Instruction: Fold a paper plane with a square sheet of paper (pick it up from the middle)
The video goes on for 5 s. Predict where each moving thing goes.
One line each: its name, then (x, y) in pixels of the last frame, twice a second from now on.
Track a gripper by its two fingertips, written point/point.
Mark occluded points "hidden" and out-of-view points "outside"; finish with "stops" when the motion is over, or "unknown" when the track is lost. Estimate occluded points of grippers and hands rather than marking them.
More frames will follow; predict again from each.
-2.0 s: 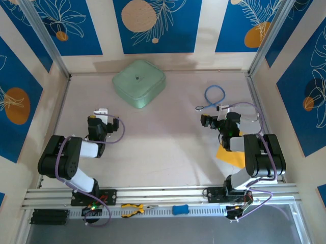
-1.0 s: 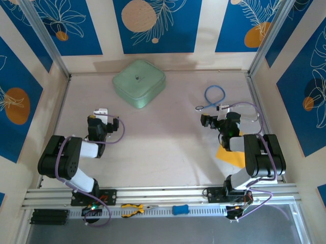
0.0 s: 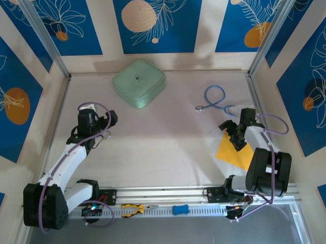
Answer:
orange square sheet of paper: (239, 149) (229, 145) (204, 145) (198, 145) (188, 146) (174, 151) (166, 152) (159, 153) stops
robot's left gripper: (96, 121)/(112, 114) (103, 124)/(118, 117) (103, 125)/(118, 118) (112, 128)/(123, 121) (114, 130)/(124, 123) (114, 132)/(124, 124) (115, 131)/(125, 124) (116, 131)/(126, 124) (130, 136)/(143, 132) (154, 141)/(170, 143) (155, 145)/(173, 149)
robot's right gripper: (222, 130)/(233, 145) (208, 131)/(222, 143) (173, 139)/(189, 146) (186, 129)/(201, 137) (179, 135)/(193, 143) (167, 137)/(181, 147) (167, 138)/(182, 146) (159, 137)/(172, 148) (174, 133)/(186, 143) (190, 140)/(203, 150) (194, 143)/(207, 154)

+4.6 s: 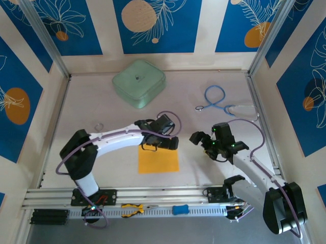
robot's left gripper: (157, 142)/(173, 145) (154, 146)/(172, 149) (150, 150)/(168, 152) (151, 148)/(169, 151) (150, 145)/(167, 148) (150, 146)/(168, 148) (150, 148)/(167, 150) stops
robot's right gripper: (192, 140)/(204, 150) (194, 144)/(207, 154) (193, 144)/(206, 155) (192, 145)/(205, 156) (191, 147)/(204, 157) (190, 147)/(203, 157) stops

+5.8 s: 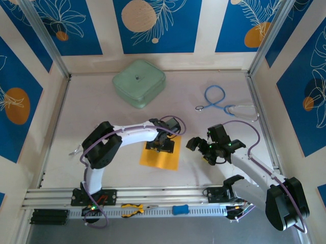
orange square sheet of paper: (161, 150) (162, 149) (165, 145) (168, 142) (168, 145) (165, 146) (162, 147) (159, 147) stops
robot's left gripper: (153, 148)/(167, 150) (155, 145)/(164, 147) (159, 140)/(166, 141) (163, 142)/(168, 139) (161, 144)/(167, 142) (156, 148)/(163, 146) (151, 147)/(161, 145) (147, 147)/(156, 146) stops
robot's right gripper: (189, 148)/(203, 158) (195, 144)/(207, 152) (194, 141)/(204, 148) (189, 140)/(198, 146) (184, 143)/(194, 149) (182, 144)/(192, 150) (181, 145)/(191, 151) (178, 146)/(189, 152) (173, 146)/(184, 152) stops

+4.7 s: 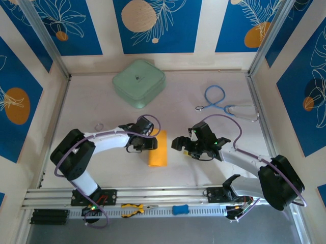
orange square sheet of paper: (158, 147) (158, 148) (158, 148) (158, 148) (158, 148) (158, 148) (158, 148) (158, 148) (159, 147) (162, 144) (164, 142)
robot's left gripper: (145, 147)/(154, 146) (145, 147)/(154, 146) (145, 147)/(154, 147) (145, 147)/(154, 147) (145, 147)/(154, 147) (145, 147)/(155, 147) (145, 147)/(155, 147) (145, 147)/(154, 147) (145, 147)/(154, 147) (148, 142)/(159, 141) (161, 135)/(163, 135)
robot's right gripper: (173, 147)/(185, 152) (173, 146)/(185, 152) (173, 146)/(185, 152) (173, 146)/(185, 152) (173, 146)/(185, 152) (173, 147)/(184, 152) (169, 147)/(171, 148) (162, 147)/(162, 147) (163, 149)/(163, 149) (167, 146)/(168, 146) (169, 144)/(169, 144)

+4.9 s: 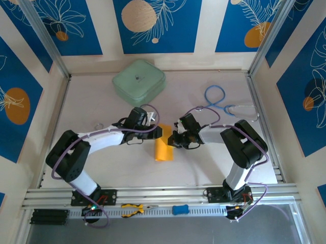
robot's left gripper: (159, 134)/(162, 134) (163, 136)/(163, 136) (159, 143)/(159, 143) (159, 141)/(159, 141) (159, 149)/(159, 149) (158, 149)/(158, 149) (157, 155)/(158, 155) (158, 158)/(158, 158) (157, 157)/(158, 157) (157, 160)/(157, 160) (154, 161)/(154, 161)

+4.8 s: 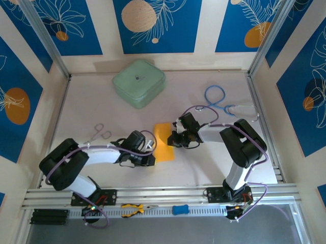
robot's left gripper: (155, 164)/(155, 164) (158, 140)/(159, 140) (159, 140)/(160, 140) (157, 142)/(158, 142) (157, 138)/(157, 138) (156, 137)/(156, 137) (155, 136)/(156, 136) (155, 134)/(155, 134) (151, 131)/(152, 131) (155, 130)/(156, 130) (155, 130)/(155, 130)

